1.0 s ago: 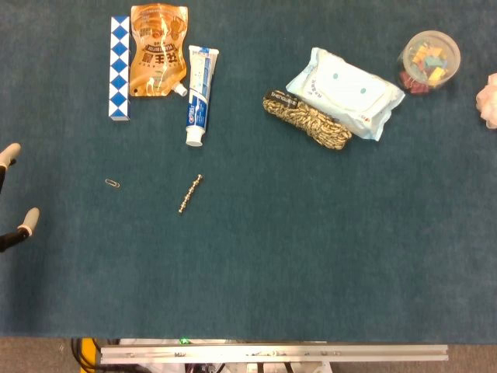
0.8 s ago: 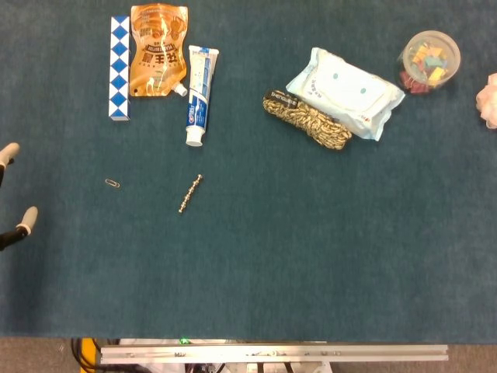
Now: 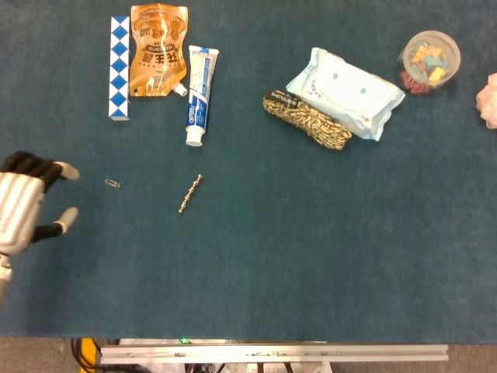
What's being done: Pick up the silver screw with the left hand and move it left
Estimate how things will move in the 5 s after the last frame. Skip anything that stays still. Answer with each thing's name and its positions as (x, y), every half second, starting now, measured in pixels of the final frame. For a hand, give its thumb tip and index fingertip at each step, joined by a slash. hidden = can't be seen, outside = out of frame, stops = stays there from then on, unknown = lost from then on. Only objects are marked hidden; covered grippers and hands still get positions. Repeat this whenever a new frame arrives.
left robot hand: (74, 211)/(76, 176) (114, 219)/(127, 192) (144, 217)/(170, 197) (162, 228)/(188, 210) (163, 229)/(188, 212) (158, 219)/(181, 201) (154, 205)/(173, 185) (169, 197)/(175, 182) (172, 190)/(174, 179) (176, 186)/(178, 174) (174, 186)/(175, 175)

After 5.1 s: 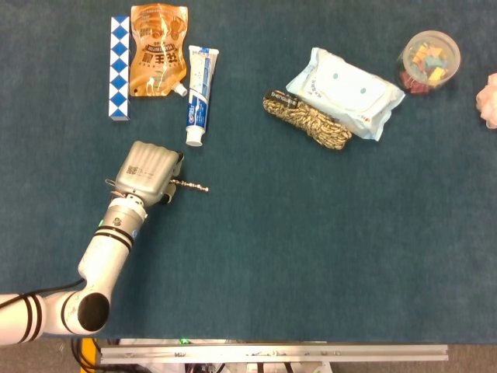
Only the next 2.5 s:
silver screw: (188, 185) (188, 185) (189, 182) (183, 175) (165, 166) (129, 172)
left robot hand: (173, 186)/(174, 176) (173, 186)/(174, 178) (175, 187)/(173, 179) (169, 181)/(166, 174) (151, 171)/(149, 162) (115, 177)/(113, 169)

